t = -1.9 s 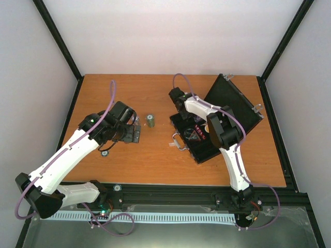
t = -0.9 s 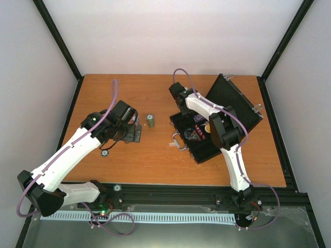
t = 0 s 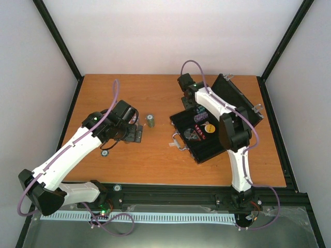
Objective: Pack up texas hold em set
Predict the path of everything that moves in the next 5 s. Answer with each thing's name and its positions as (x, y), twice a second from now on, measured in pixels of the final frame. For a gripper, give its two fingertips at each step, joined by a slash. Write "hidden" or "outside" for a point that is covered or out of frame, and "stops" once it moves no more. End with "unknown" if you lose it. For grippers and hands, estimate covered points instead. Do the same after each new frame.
robot's left gripper: (119, 131)/(140, 134) (124, 132)/(145, 136) (118, 128)/(139, 130) (105, 139)/(124, 133) (104, 150)/(120, 139) (101, 153)/(115, 140) (97, 162)/(110, 148) (98, 159)/(109, 148) (100, 158)/(109, 147) (101, 159)/(109, 150) (103, 155)/(108, 150)
robot's right gripper: (189, 106)/(199, 102) (183, 109)/(200, 103) (185, 115)/(202, 110) (176, 110)/(192, 107) (173, 119)/(188, 115) (175, 121)/(189, 117) (174, 125)/(188, 120) (174, 125)/(189, 120) (175, 126)/(189, 121) (176, 129)/(190, 124) (176, 131)/(190, 126)

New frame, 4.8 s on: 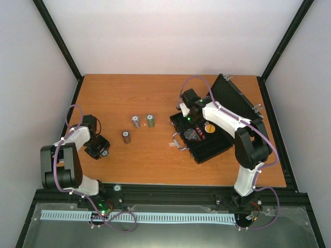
blue and white poker chip: (104, 153) (108, 149) (110, 147) (110, 147) (110, 147) (110, 147) (110, 148) (106, 151) (99, 157) stops
robot's left gripper: (102, 158)/(108, 151) (107, 150)/(110, 147) (106, 152)/(114, 143) (105, 150)/(114, 142) (106, 150)/(116, 143) (106, 151)/(115, 145) (106, 151)/(113, 147) (106, 150)/(112, 146) (106, 145)/(110, 143) (99, 156)/(114, 145) (92, 164)/(106, 151)
robot's right gripper: (176, 130)/(190, 125) (177, 131)/(191, 126) (177, 130)/(191, 125) (176, 130)/(190, 125) (178, 134)/(192, 129) (179, 135)/(193, 130) (180, 137)/(194, 132) (180, 136)/(194, 131) (180, 134)/(194, 130) (178, 128)/(193, 123) (179, 136)/(193, 132)

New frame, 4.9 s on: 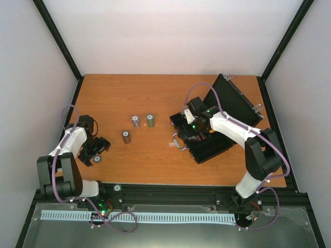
blue and white poker chip: (97, 159) (97, 159) (99, 157) (100, 157) (95, 149) (69, 112) stops
brown chip stack: (126, 137) (126, 137) (126, 137) (126, 137) (126, 137) (126, 137) (126, 137) (126, 137) (126, 137) (127, 136) (136, 128)
robot's left gripper: (92, 164)/(106, 150) (93, 161)/(105, 150) (97, 159)/(102, 153) (97, 161)/(105, 153) (101, 159)/(104, 156) (102, 157)/(107, 152) (105, 135)/(115, 130) (110, 133)/(123, 128) (119, 138)/(132, 134) (126, 136)/(132, 134) (129, 127)/(134, 124)
robot's right gripper: (179, 136)/(193, 131) (178, 136)/(193, 131) (179, 137)/(194, 133) (179, 137)/(193, 132) (179, 138)/(194, 133) (180, 135)/(194, 130) (177, 123)/(193, 117) (165, 120)/(181, 115) (158, 114)/(175, 110) (161, 114)/(178, 109) (173, 103)/(192, 99)

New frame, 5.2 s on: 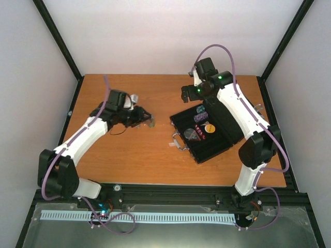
brown chip stack: (146, 119) (182, 109) (184, 117) (187, 114) (187, 119) (187, 120) stops
green chip stack: (151, 120) (151, 120) hidden (151, 120) (151, 120) (151, 120) (151, 120) (151, 120) (153, 116) (155, 113) (159, 110)
robot's left gripper: (146, 119)/(151, 117) (184, 106)/(189, 104) (184, 117)/(189, 115) (187, 111)/(192, 109) (183, 115)/(192, 112) (176, 112)/(186, 110) (164, 117)/(175, 116) (143, 115)/(155, 113) (144, 118)/(154, 118) (146, 119)/(153, 119) (155, 107)/(161, 104)
robot's right gripper: (182, 98)/(201, 95) (190, 101)/(210, 99) (193, 100)/(212, 98) (195, 103)/(215, 102) (196, 105)/(215, 104) (195, 109)/(214, 108) (194, 111)/(212, 110) (193, 116)/(211, 115) (193, 116)/(211, 115) (193, 116)/(211, 115) (196, 115)/(215, 113)

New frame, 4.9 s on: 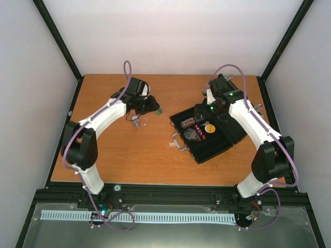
green chip stack: (157, 110) (173, 111) (183, 112) (187, 113) stops
white and red chip stack: (136, 121) hidden hidden hidden hidden hidden (136, 121) (136, 121) (146, 122) (156, 123) (175, 126)
robot's left gripper: (153, 109)/(159, 107) (173, 115)/(177, 111) (180, 110)/(184, 105) (184, 113)/(188, 109) (184, 117)/(194, 106) (180, 118)/(192, 107) (142, 108)/(158, 99) (126, 127)/(142, 124) (131, 123)/(142, 123) (138, 125)/(145, 125) (172, 127)/(177, 125)
robot's right gripper: (195, 115)/(213, 114) (202, 112)/(221, 112) (206, 115)/(225, 115) (207, 115)/(226, 115) (207, 115)/(225, 116) (207, 115)/(225, 116) (206, 116)/(224, 117) (205, 117)/(223, 118) (205, 118)/(223, 118) (205, 118)/(224, 119) (210, 115)/(230, 116)

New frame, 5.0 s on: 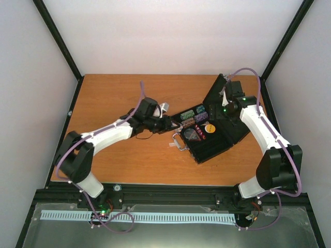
white and red chip stack: (177, 127) (211, 136) (216, 140) (215, 140) (211, 144) (205, 145) (203, 145) (203, 145) hidden hidden hidden
robot's left gripper: (174, 128)/(179, 126) (207, 136)/(212, 135) (214, 139)/(220, 139) (211, 139)/(217, 140) (205, 141)/(214, 144) (200, 141)/(214, 149) (172, 129)/(187, 137) (144, 130)/(161, 134) (141, 130)/(159, 134) stops
robot's right gripper: (211, 115)/(230, 116) (215, 114)/(235, 115) (216, 114)/(236, 115) (216, 114)/(235, 115) (215, 115)/(235, 116) (214, 116)/(233, 117) (204, 126)/(223, 126) (187, 145)/(203, 142) (179, 153)/(195, 150) (190, 148)/(208, 142) (187, 124)/(206, 119)

